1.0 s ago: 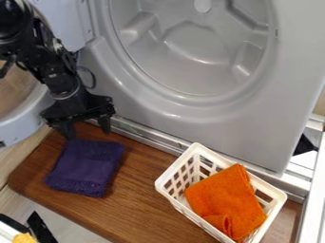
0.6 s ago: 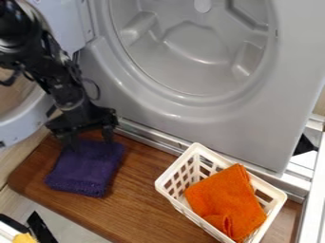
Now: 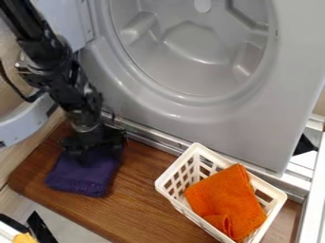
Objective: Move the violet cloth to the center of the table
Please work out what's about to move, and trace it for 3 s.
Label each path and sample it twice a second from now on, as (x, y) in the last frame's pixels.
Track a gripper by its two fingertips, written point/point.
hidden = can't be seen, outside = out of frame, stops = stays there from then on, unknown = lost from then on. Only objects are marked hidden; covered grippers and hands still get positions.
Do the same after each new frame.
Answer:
violet cloth: (85, 168) (85, 167) (88, 169) (100, 174) (116, 182) (132, 190) (142, 194)
white plastic basket: (220, 198) (220, 198) (220, 198) (224, 200) (230, 203) (235, 207) (239, 209)
orange cloth: (226, 202) (226, 202) (226, 202) (230, 204) (236, 208) (242, 211) (245, 214)
black robot gripper: (85, 165)/(118, 158) (86, 167)/(119, 161) (90, 169)/(123, 163) (101, 174)/(134, 169) (116, 181)/(150, 177) (131, 188)/(165, 185) (141, 192)/(175, 190)

